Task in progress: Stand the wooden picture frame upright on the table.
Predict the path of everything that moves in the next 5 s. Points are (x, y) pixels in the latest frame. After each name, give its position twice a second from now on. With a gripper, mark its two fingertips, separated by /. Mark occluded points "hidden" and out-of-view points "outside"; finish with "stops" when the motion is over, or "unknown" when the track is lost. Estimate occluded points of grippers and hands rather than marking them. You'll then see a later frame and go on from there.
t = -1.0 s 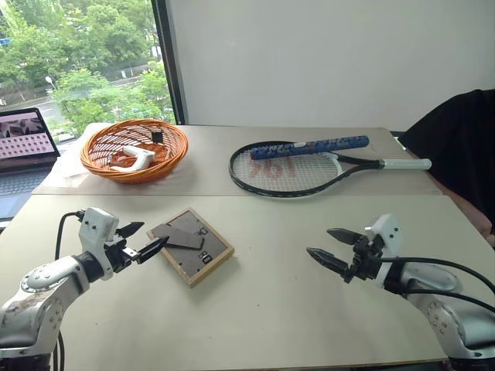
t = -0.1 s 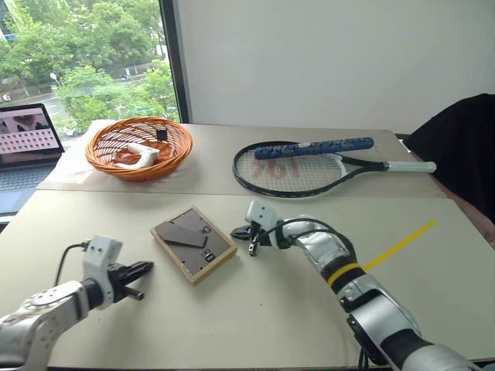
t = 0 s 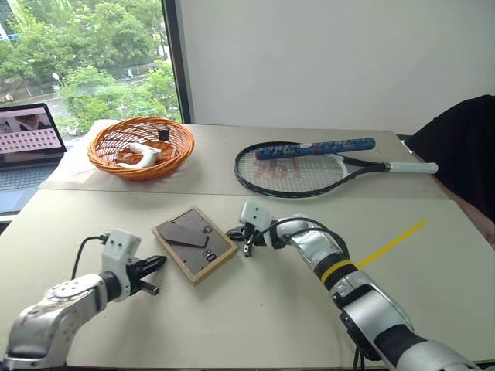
wooden picture frame: (193, 246) (209, 261) (205, 267) (209, 263) (211, 259) (207, 252) (212, 244) (215, 236) (210, 231) (210, 224) (218, 222)
left gripper: (166, 259)/(165, 257) (184, 267)/(183, 264) (160, 275)/(159, 273) (197, 276)/(192, 277) (220, 276)/(213, 280) (214, 276)/(210, 279) (218, 271)/(214, 269) (220, 262)/(216, 262) (215, 251)/(210, 257) (215, 241)/(211, 247) (216, 243)/(211, 247)
right gripper: (224, 236)/(226, 233) (230, 283)/(231, 279) (284, 267)/(285, 264) (257, 270)/(258, 267) (245, 268)/(246, 265) (252, 254)/(254, 248) (224, 242)/(230, 223) (213, 252)/(220, 228) (236, 240)/(243, 216) (256, 220)/(264, 228) (236, 202)/(241, 221)

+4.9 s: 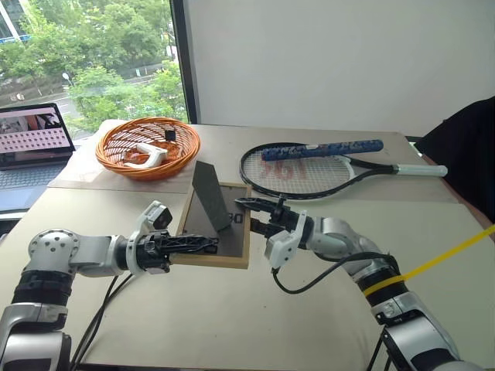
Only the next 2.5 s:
wooden picture frame: (214, 224) (231, 214) (247, 203) (251, 202) (253, 206) (255, 206)
left gripper: (219, 241)/(214, 247) (205, 250)/(199, 248) (191, 259)/(184, 249) (187, 261)/(178, 247) (189, 248)/(174, 235) (186, 236)/(166, 224)
right gripper: (234, 200)/(239, 221) (243, 208)/(247, 219) (252, 216)/(256, 217) (252, 223)/(256, 220) (261, 232)/(271, 227) (282, 247)/(296, 241)

